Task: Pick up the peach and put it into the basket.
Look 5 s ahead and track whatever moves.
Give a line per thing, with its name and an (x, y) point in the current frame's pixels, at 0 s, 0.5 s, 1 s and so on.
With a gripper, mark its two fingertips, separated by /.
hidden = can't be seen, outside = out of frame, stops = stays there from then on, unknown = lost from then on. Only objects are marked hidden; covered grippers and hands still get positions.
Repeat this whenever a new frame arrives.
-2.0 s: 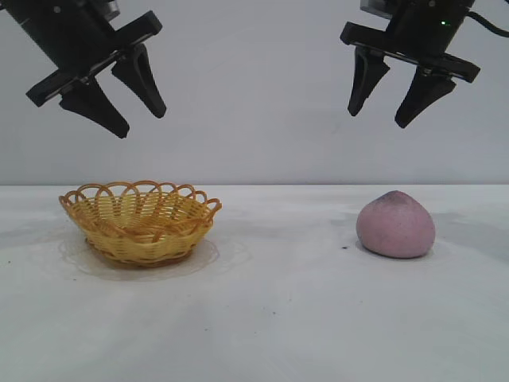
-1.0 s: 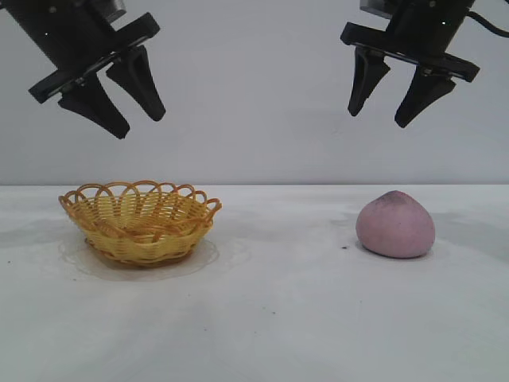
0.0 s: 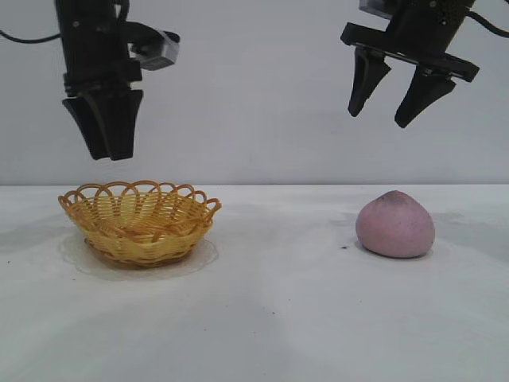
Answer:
yellow wicker basket: (140, 223) (141, 222) (160, 212) (199, 171) (232, 183) (238, 202) (238, 218) (236, 223) stops
robot's left gripper: (109, 164)/(120, 164) (111, 202)/(123, 204) (116, 201)/(119, 201) (129, 157)/(129, 157) (158, 204)/(158, 204) (170, 210)/(170, 210) (165, 221)/(172, 217) (148, 229)/(181, 212) (98, 161)/(127, 155) outside/(5, 152) outside

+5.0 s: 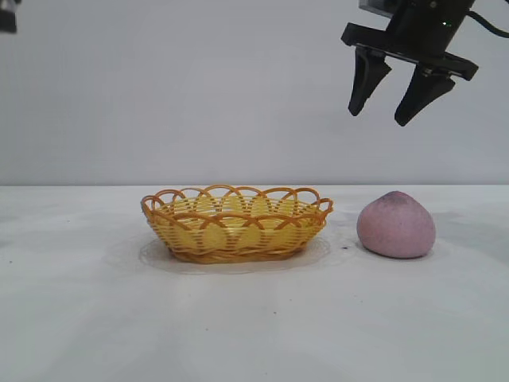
robot's right gripper: (358, 120)/(387, 128) (358, 121)/(387, 128) (359, 121)/(388, 128) (360, 121)/(389, 129) (360, 121)/(389, 129) (360, 122)/(389, 129) (369, 107)/(398, 114) (391, 103)/(423, 113) (369, 135)/(405, 142) (379, 182)/(411, 187) (392, 221)/(410, 223)

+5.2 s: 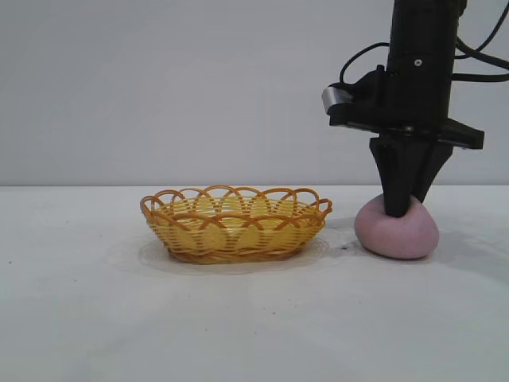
pink peach: (397, 227) (364, 147) (306, 155) (246, 197) (237, 213) stops
robot's right gripper: (399, 223)/(403, 223) (365, 135)/(365, 135) (279, 137)/(279, 137) (239, 187)/(247, 189) (227, 183)/(263, 189) (346, 140)/(379, 142) (448, 141)/(484, 142) (507, 62)/outside outside outside outside

